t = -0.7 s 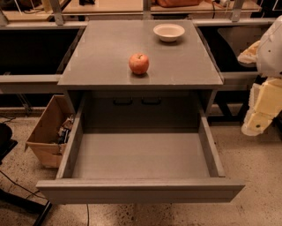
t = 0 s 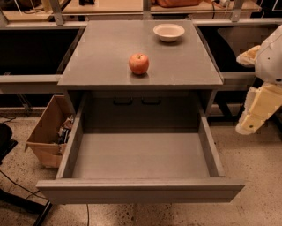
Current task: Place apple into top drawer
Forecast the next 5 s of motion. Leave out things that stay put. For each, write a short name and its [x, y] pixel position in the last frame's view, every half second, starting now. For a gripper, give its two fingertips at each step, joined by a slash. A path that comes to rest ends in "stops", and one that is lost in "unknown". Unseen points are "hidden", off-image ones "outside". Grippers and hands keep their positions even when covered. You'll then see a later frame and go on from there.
red apple: [139, 64] [139, 64] [139, 64] [139, 64] [139, 64] [139, 63] [139, 63] [137, 62] [137, 54] [139, 43] [153, 51]
robot gripper with yellow fingers: [238, 131]/[238, 60] [211, 97]/[216, 39] [185, 79]/[194, 34] [162, 71]/[174, 36] [147, 71]/[159, 40] [135, 72]/[146, 44] [129, 72]/[137, 51] [129, 68]/[134, 54] [128, 61]/[134, 45] [129, 51]/[136, 30] [141, 62]/[149, 38]

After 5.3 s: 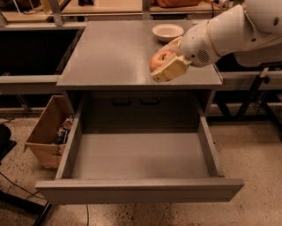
red apple: [164, 64] [169, 86] [172, 93] [167, 109] [161, 134] [156, 137] [150, 141] [150, 141] [150, 141] [152, 145] [152, 147]
robot gripper with yellow fingers: [152, 77]/[160, 51] [158, 99]/[164, 73] [160, 106]/[166, 80] [156, 119]/[162, 97] [150, 143]/[158, 123] [146, 147]/[152, 126] [141, 151]/[146, 130] [141, 151]/[146, 130] [141, 151]/[146, 129] [143, 161]/[153, 121] [143, 166]/[153, 117]

